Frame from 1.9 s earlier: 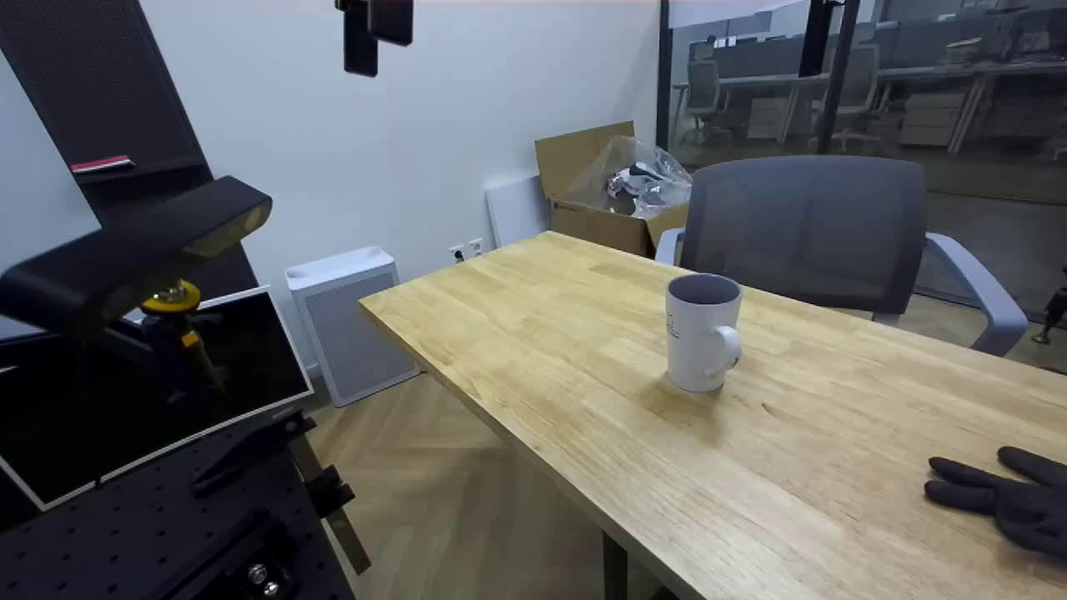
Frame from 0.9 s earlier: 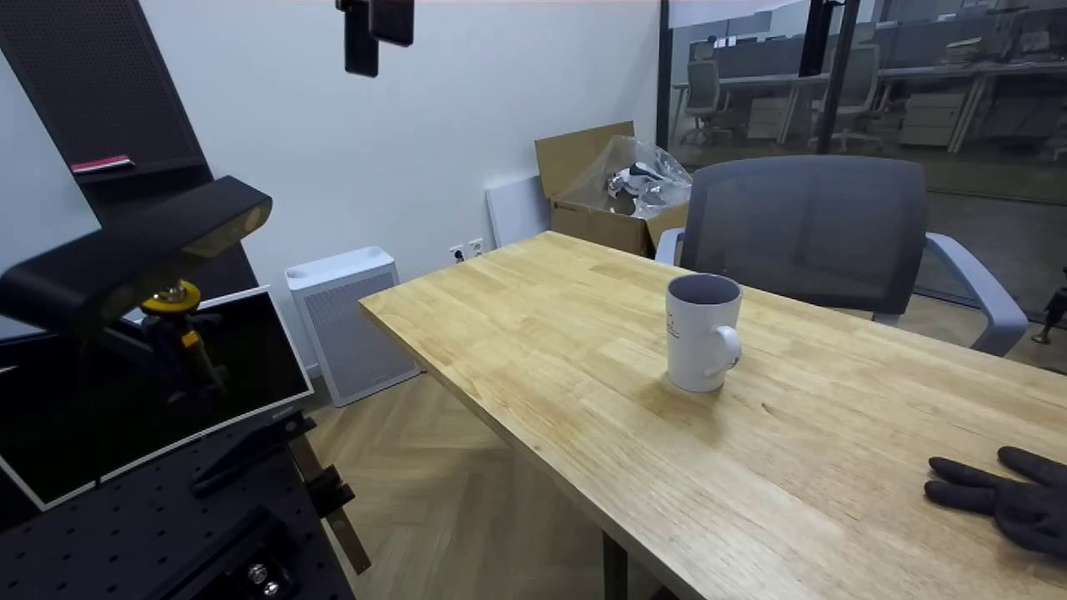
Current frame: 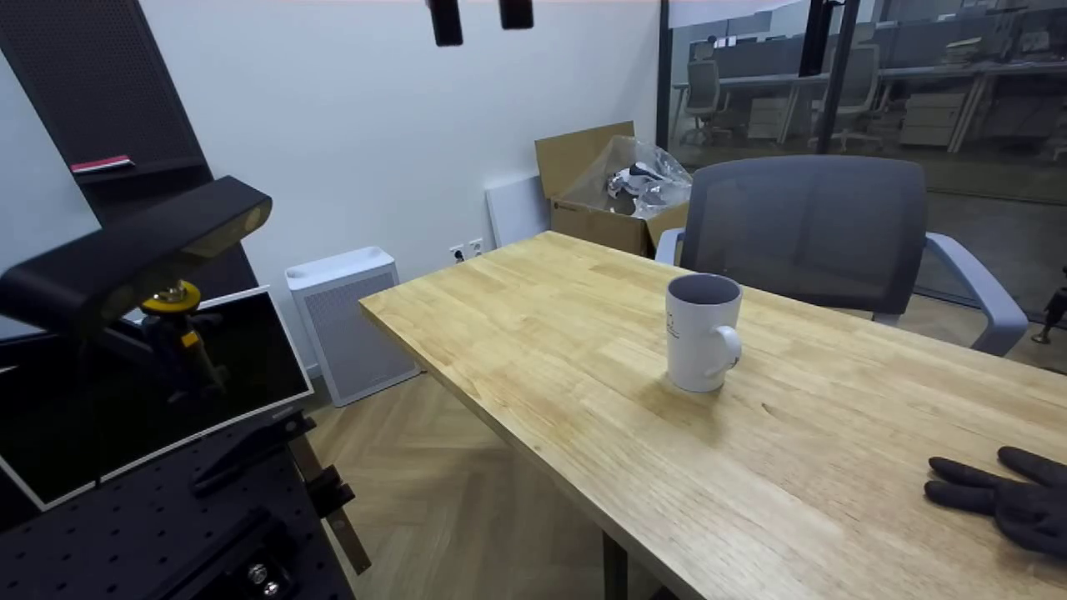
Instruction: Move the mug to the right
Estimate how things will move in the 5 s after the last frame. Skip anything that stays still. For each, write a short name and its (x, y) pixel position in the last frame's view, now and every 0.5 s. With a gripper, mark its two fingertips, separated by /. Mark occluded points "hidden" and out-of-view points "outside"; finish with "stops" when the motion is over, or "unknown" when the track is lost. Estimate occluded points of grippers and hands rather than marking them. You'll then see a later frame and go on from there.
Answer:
gripper: (517, 20)/(454, 37) (575, 26)/(493, 31) (675, 25)/(584, 34) (717, 43)/(634, 56) (682, 123)/(612, 127) (682, 150)/(616, 151) (682, 152)/(615, 152) (689, 167)/(621, 166) (715, 208)/(644, 202) (721, 233)/(653, 223) (714, 255)/(648, 243)

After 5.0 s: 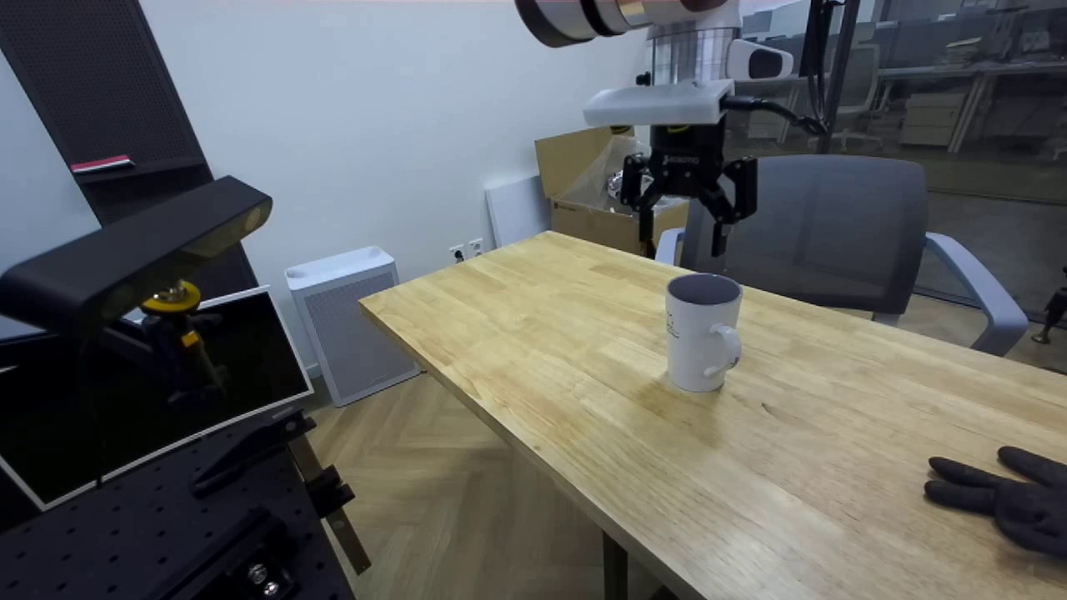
white mug: (704, 333) (704, 333) (704, 333) (704, 333) (704, 333) (703, 334) (702, 338) (703, 338) (707, 313) (708, 299) (745, 304)
gripper: (714, 255)/(648, 243) (704, 274)/(639, 261) (689, 283)/(627, 269) (687, 293)/(626, 278) (692, 311)/(631, 294) (684, 320)/(645, 308) (672, 318)/(664, 316) (673, 316)/(666, 315) (677, 291)/(671, 289) (679, 276)/(672, 275) (712, 279)/(704, 277)

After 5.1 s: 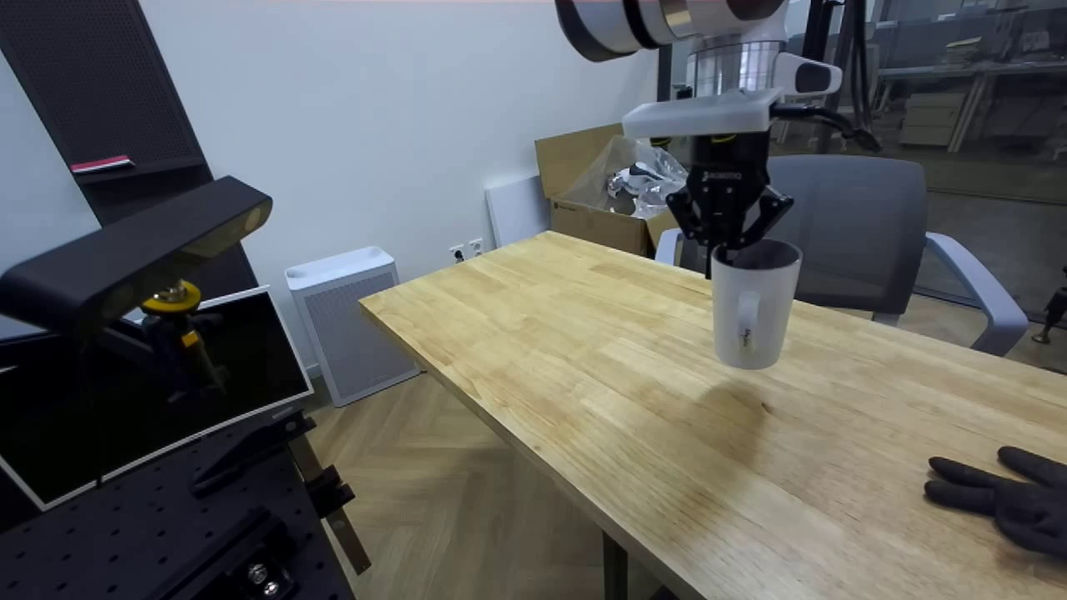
white mug: (755, 305) (797, 313) (843, 329) (896, 356) (896, 374) (899, 400) (953, 445) (973, 487) (965, 501) stops
gripper: (721, 281)/(714, 279) (759, 285)/(750, 284) (797, 299)/(787, 297) (846, 324)/(835, 321) (843, 341)/(832, 337) (838, 359)/(827, 354) (905, 402)/(892, 395) (914, 448)/(900, 440) (904, 458)/(889, 450) (922, 460)/(843, 419) (917, 370)/(801, 331)

